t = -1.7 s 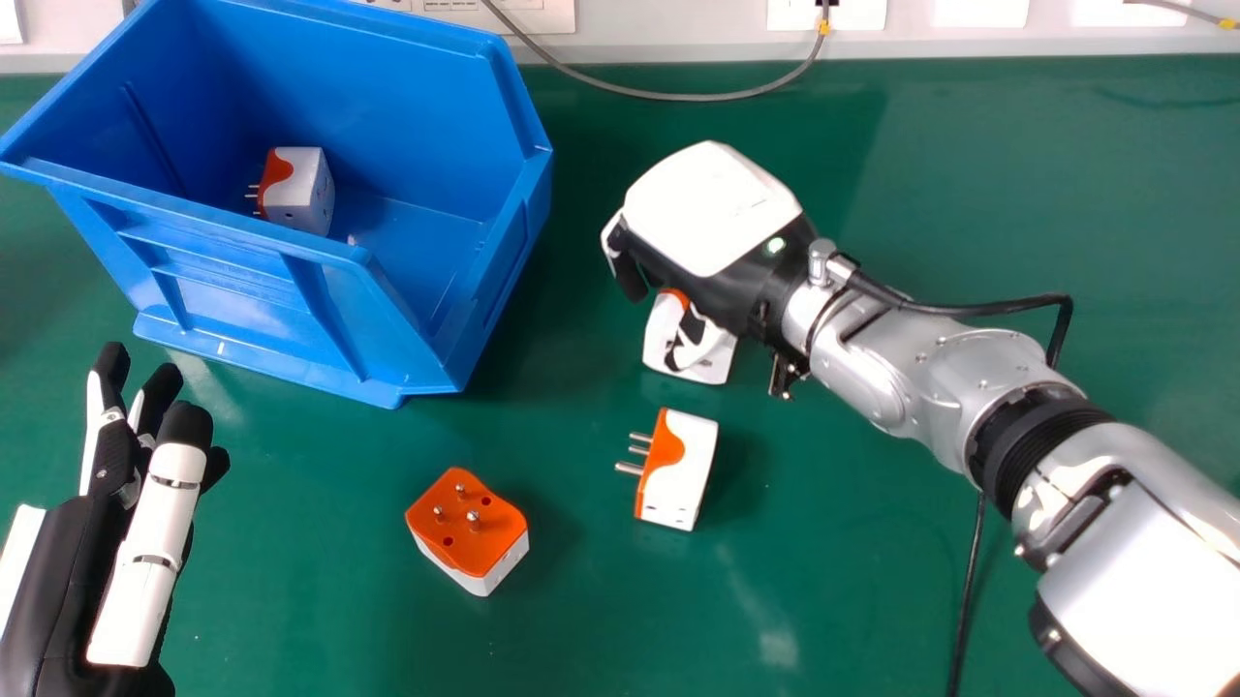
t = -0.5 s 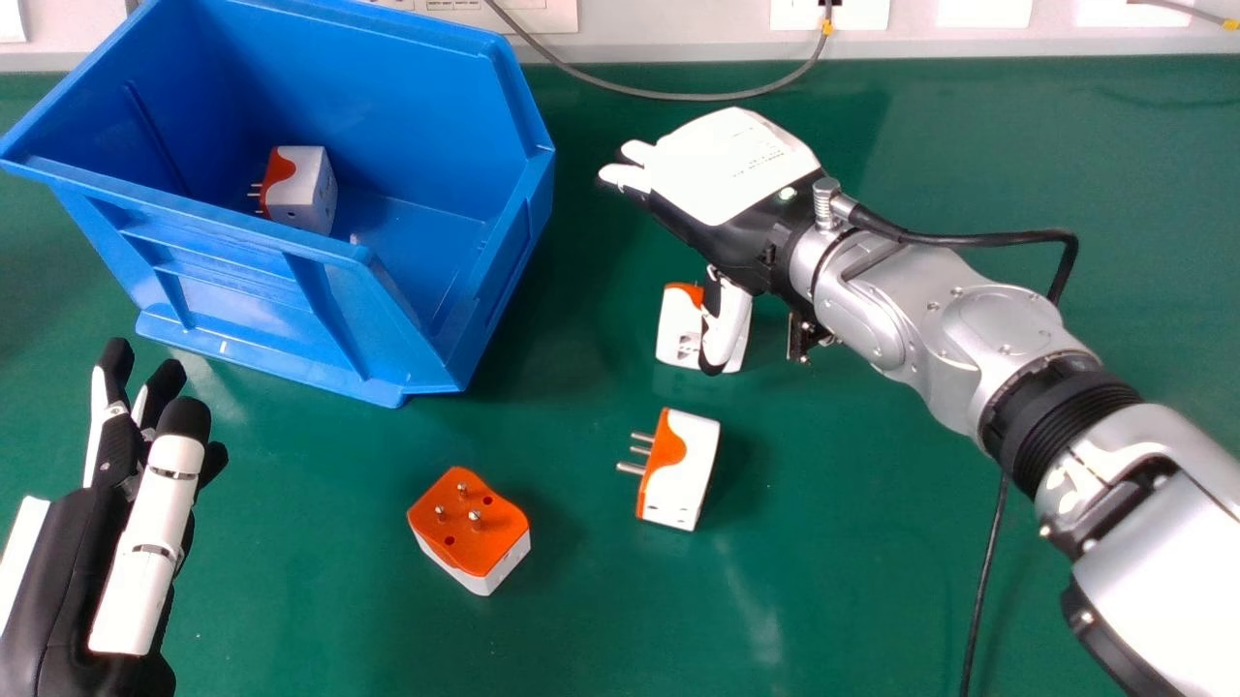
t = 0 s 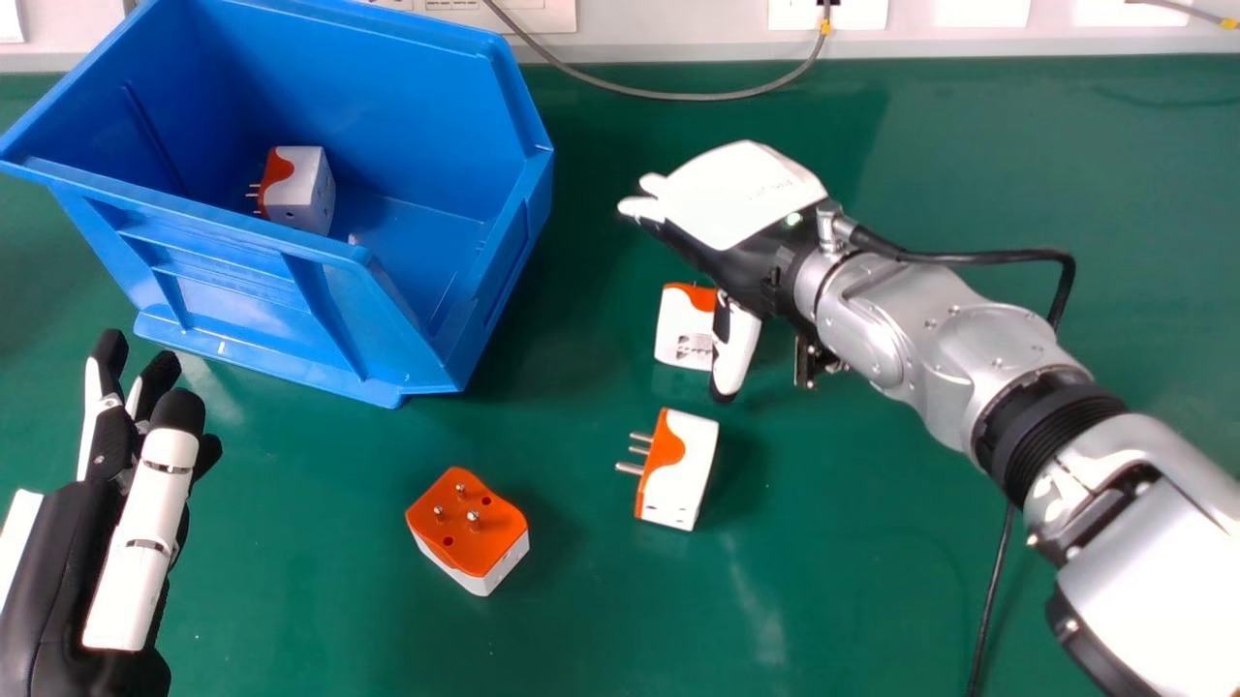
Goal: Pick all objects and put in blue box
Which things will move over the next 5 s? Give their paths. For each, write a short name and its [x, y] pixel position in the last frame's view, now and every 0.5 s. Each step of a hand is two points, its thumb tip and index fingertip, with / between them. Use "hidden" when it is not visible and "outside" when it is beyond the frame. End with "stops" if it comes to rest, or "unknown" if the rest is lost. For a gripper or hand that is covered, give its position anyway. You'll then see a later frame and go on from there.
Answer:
white and orange plug adapter: [699, 327] [699, 327] [699, 327] [699, 327] [707, 335] [730, 358] [732, 358] [717, 351] [702, 343] [690, 336] [691, 330]
left robot hand: [182, 397]/[112, 335] [176, 403]/[104, 341] [167, 408]/[92, 346] [158, 411]/[81, 349] [151, 412]/[76, 350] [151, 412]/[76, 350] [157, 410]/[83, 348] [163, 408]/[90, 345] [168, 405]/[96, 342] stops
right robot hand: [721, 395]/[624, 215] [731, 409]/[630, 244] [736, 418]/[635, 268] [736, 420]/[639, 284] [730, 420]/[655, 316] [728, 418]/[678, 341] [725, 412]/[682, 343] [707, 394]/[667, 323] [689, 376]/[653, 304] [679, 360]/[645, 282] [704, 352]/[666, 252]

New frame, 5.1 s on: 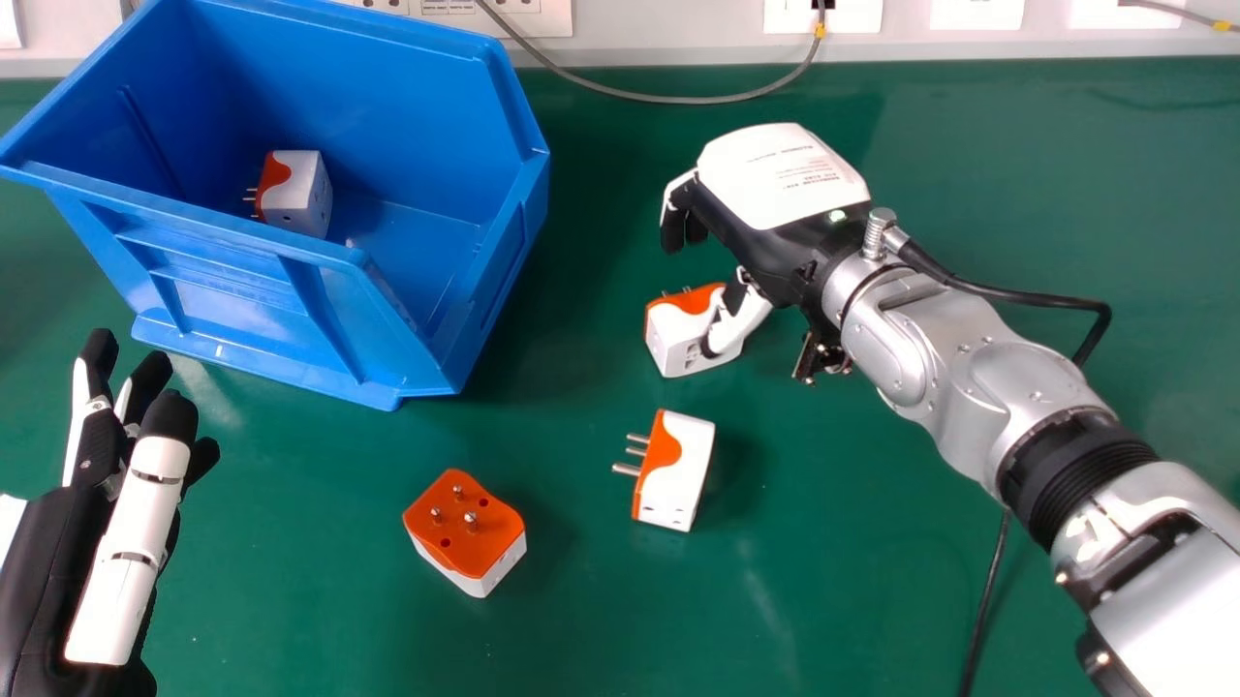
white and orange plug adapter: [692, 329] [692, 329] [692, 329] [692, 329] [699, 335] [718, 358] [727, 361] [715, 333] [653, 257] [515, 194] [406, 158]
left robot hand: [174, 399]/[103, 335] [173, 399]/[103, 335] [173, 396]/[103, 331] [172, 399]/[99, 333] [166, 403]/[93, 337] [160, 404]/[88, 339] [165, 400]/[95, 336] [172, 386]/[106, 323] [195, 369]/[133, 311] [227, 356]/[154, 306] [238, 358]/[167, 307]
right robot hand: [709, 350]/[670, 246] [718, 383]/[670, 213] [728, 413]/[665, 214] [733, 425]/[656, 247] [735, 427]/[658, 290] [734, 427]/[673, 330] [733, 421]/[684, 332] [718, 394]/[674, 304] [657, 329]/[611, 227] [523, 265]/[460, 159] [423, 227]/[356, 120]

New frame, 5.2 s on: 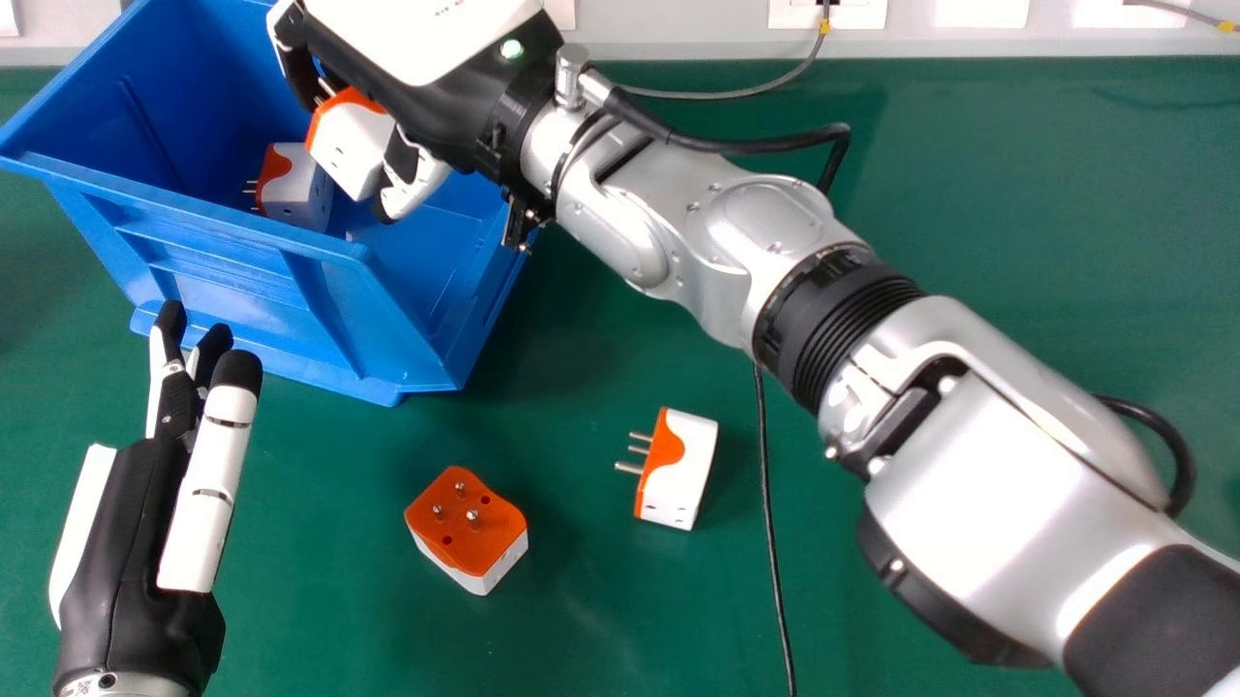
white and orange plug adapter: [362, 143] [382, 182] [417, 199] [336, 196] stops
white and orange plug adapter: [294, 192] [294, 192] [294, 192] [258, 186] [258, 187] [258, 192] stops
left robot hand: [242, 358]/[172, 308] [254, 362]/[184, 308] [258, 358]/[186, 302] [263, 348]/[189, 292] [265, 350]/[193, 295] [260, 353]/[193, 301] [252, 348]/[186, 298] [254, 347]/[188, 298] [256, 341]/[188, 288] [245, 341]/[181, 291] [237, 338]/[175, 289]
right robot hand: [384, 211]/[314, 105] [401, 252]/[329, 139] [444, 263]/[349, 122] [446, 269]/[319, 13] [483, 261]/[415, 0] [581, 350]/[546, 47] [663, 484]/[701, 165] [665, 618]/[672, 348] [641, 612]/[645, 372] [635, 605]/[628, 375] [631, 599]/[611, 387]

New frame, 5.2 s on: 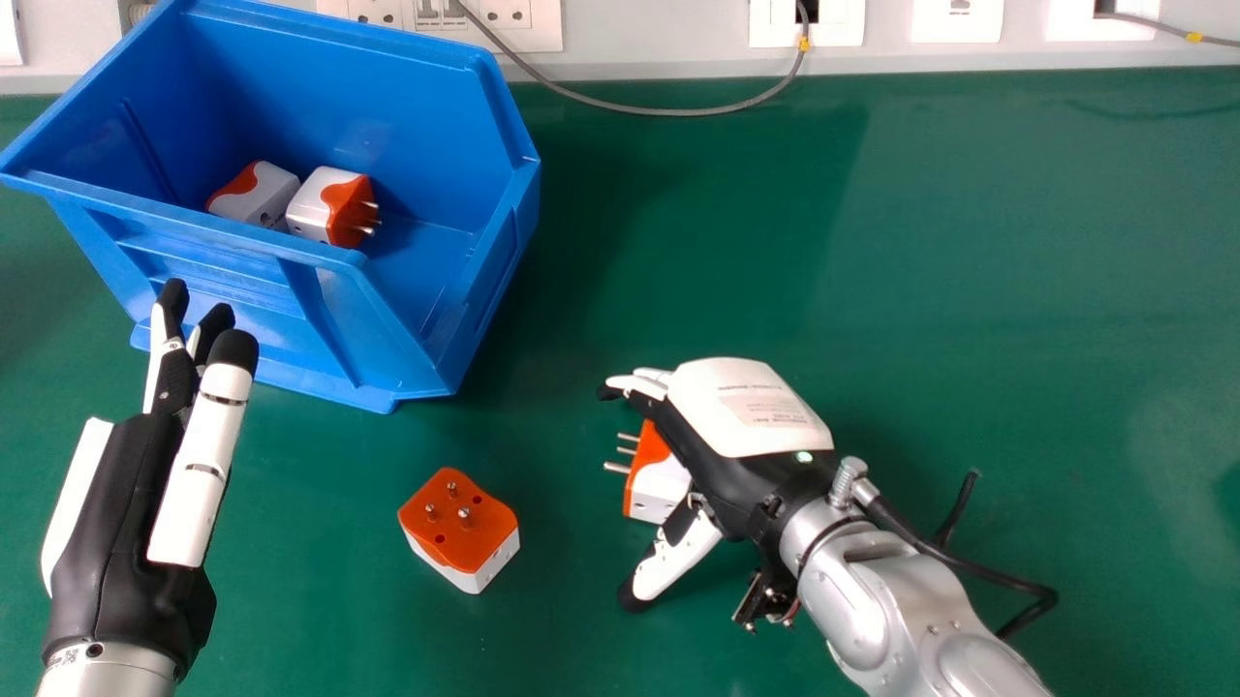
white and orange plug adapter: [337, 205] [345, 205] [345, 205] [345, 205] [338, 202] [337, 201] [337, 201] [337, 197] [341, 194] [347, 182] [348, 180]
white and orange plug adapter: [665, 469] [670, 467] [674, 451] [682, 443] [690, 416] [672, 324] [572, 189] [417, 124] [380, 151] [403, 137] [410, 135]
white and orange plug adapter: [258, 199] [265, 197] [265, 197] [265, 197] [259, 194] [258, 194] [258, 194] [258, 188] [262, 184] stops
right robot hand: [630, 596]/[604, 393] [637, 554]/[608, 424] [639, 529]/[620, 432] [641, 515]/[628, 428] [638, 486]/[639, 400] [605, 404]/[609, 290] [504, 282]/[494, 141] [349, 217]/[329, 72] [335, 230]/[296, 110] [360, 211]/[325, 97] [366, 207]/[335, 94]

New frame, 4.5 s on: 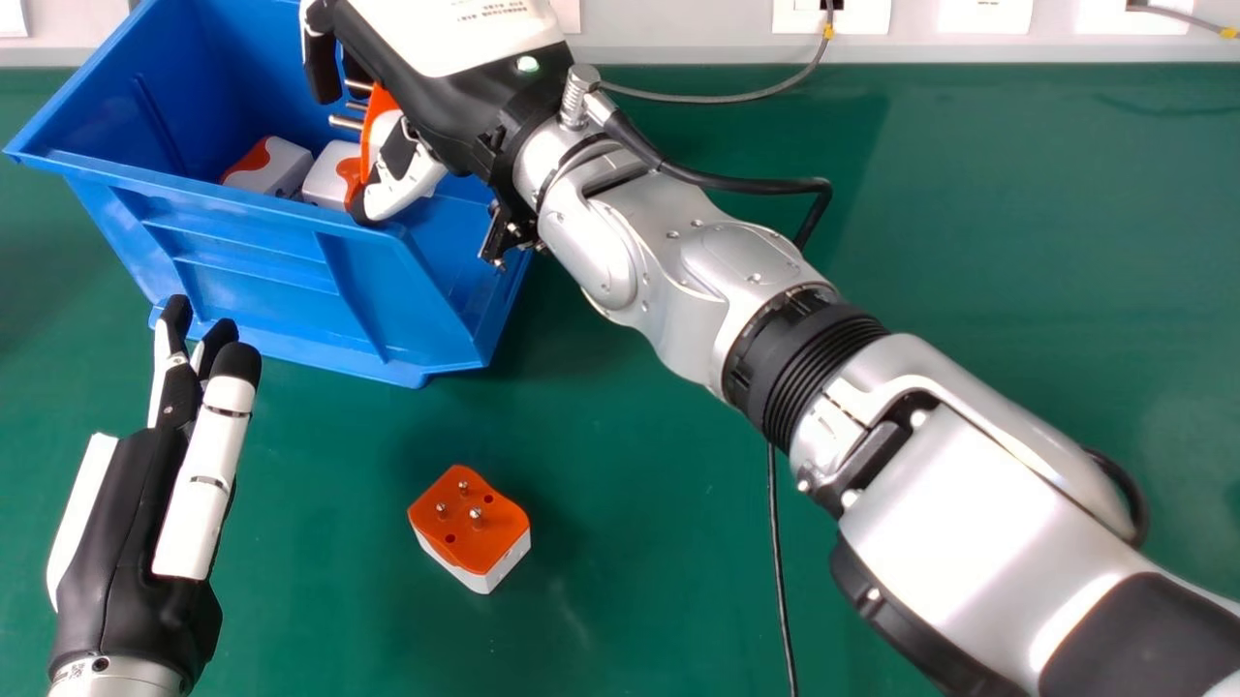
white and orange plug adapter: [403, 137] [410, 135] [418, 132] [422, 128] [412, 119] [416, 127] [428, 130] [434, 120] [441, 110] [459, 138] [466, 152]
left robot hand: [240, 350]/[178, 302] [243, 350]/[180, 301] [246, 350]/[182, 300] [254, 353]/[189, 302] [258, 352]/[193, 302] [260, 355]/[191, 302] [264, 359]/[193, 306] [269, 361]/[198, 308] [274, 364]/[203, 311] [282, 376]/[210, 322] [287, 381]/[215, 326]
right robot hand: [360, 211]/[325, 97] [366, 207]/[335, 94] [371, 204]/[345, 91] [374, 200]/[353, 88] [361, 196]/[340, 82] [366, 203]/[348, 89] [379, 201]/[363, 87] [384, 191]/[367, 74] [389, 180]/[371, 61] [413, 207]/[394, 92] [421, 220]/[404, 111]

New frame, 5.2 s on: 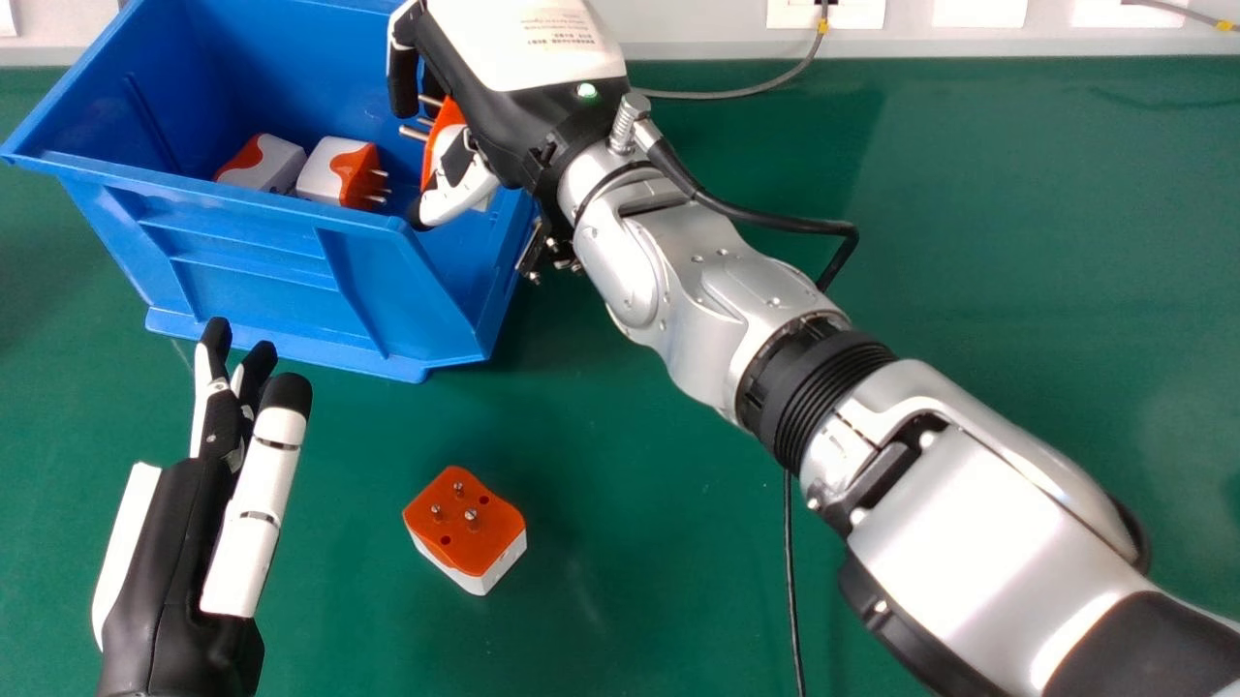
white and orange plug adapter: [465, 151] [434, 219] hidden hidden hidden hidden hidden hidden hidden hidden hidden
left robot hand: [289, 381]/[217, 325] [291, 370]/[219, 312] [298, 363]/[226, 307] [289, 356]/[217, 301] [257, 346]/[185, 297] [245, 345]/[171, 299] [232, 345]/[157, 302] [242, 343]/[170, 300] [245, 344]/[175, 300] [244, 339]/[174, 290] [252, 333]/[184, 284]
right robot hand: [418, 219]/[403, 112] [430, 242]/[356, 43] [437, 234]/[372, 0] [482, 228]/[465, 3] [603, 388]/[608, 48] [603, 536]/[560, 223] [603, 683]/[511, 397] [570, 676]/[428, 447] [539, 641]/[395, 462] [527, 620]/[374, 484] [520, 620]/[374, 503]

